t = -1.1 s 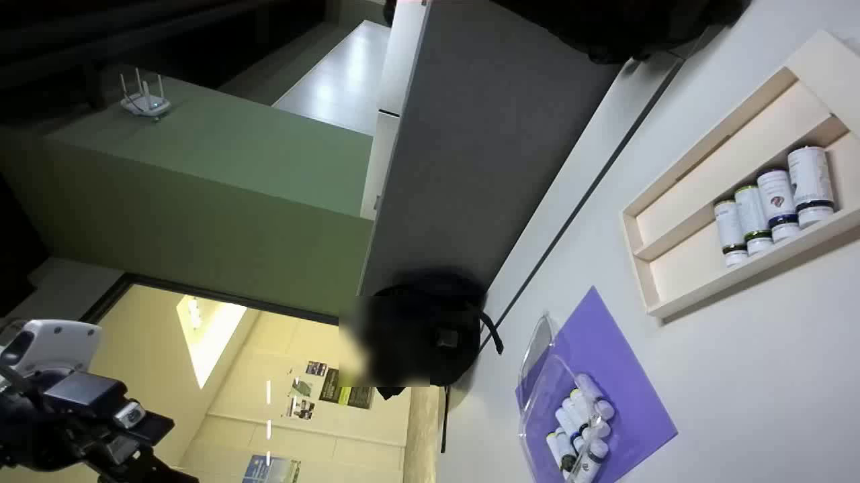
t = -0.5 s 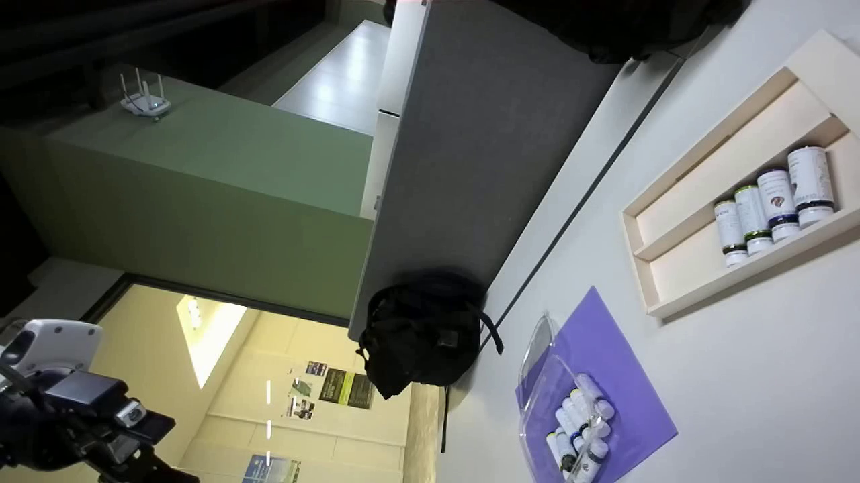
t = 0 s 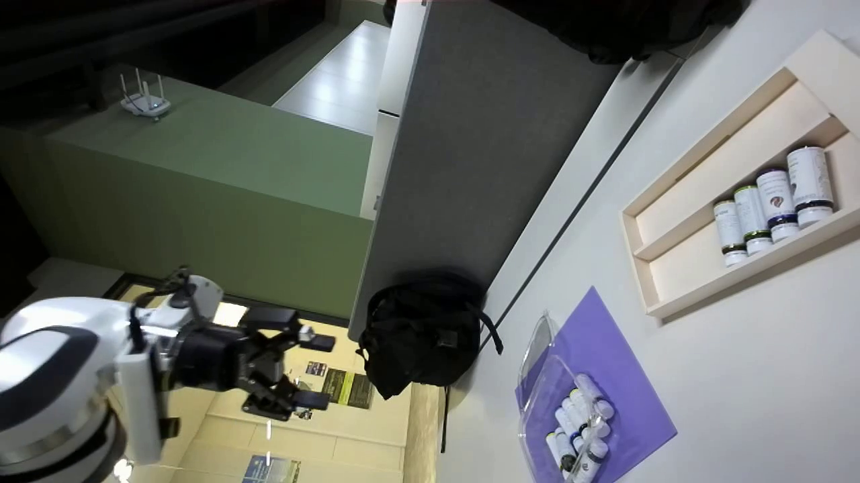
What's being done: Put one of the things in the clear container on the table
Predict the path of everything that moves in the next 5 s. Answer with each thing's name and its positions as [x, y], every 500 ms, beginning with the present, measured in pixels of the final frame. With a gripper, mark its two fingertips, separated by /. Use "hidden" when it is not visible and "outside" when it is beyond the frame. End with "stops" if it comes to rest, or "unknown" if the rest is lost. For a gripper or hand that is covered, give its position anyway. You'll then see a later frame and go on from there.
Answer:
white bottle with green band: [562, 449] [562, 449] [562, 449] [562, 449] [562, 449] [561, 449] [559, 448] [549, 439] [562, 424] [607, 428] [604, 421]
clear plastic container: [560, 415] [560, 415] [560, 415] [560, 415] [560, 415] [560, 415] [560, 415] [560, 415] [567, 417] [577, 423] [572, 427]
gripper: [332, 344]/[327, 398] [453, 373]/[436, 423] [500, 405]/[480, 455] [506, 405]/[486, 455] [558, 413]/[538, 464] [572, 424]/[554, 468] [572, 440]/[563, 461] [562, 431]/[553, 452] [573, 411]/[563, 431] [630, 415]/[617, 433] [627, 409]/[614, 427]

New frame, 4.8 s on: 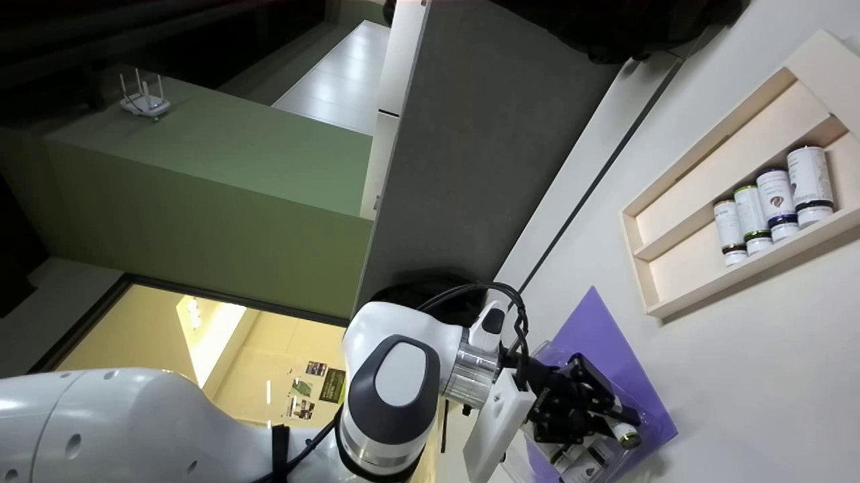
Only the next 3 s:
white bottle with green band: [619, 428] [581, 410] [588, 420] [630, 426] [658, 428] [675, 426] [669, 406]
gripper: [635, 414]/[622, 432] [595, 394]/[584, 412] [591, 399]/[580, 417] [644, 412]/[629, 430] [688, 404]/[670, 421] [690, 409]/[671, 425] [683, 388]/[664, 404]

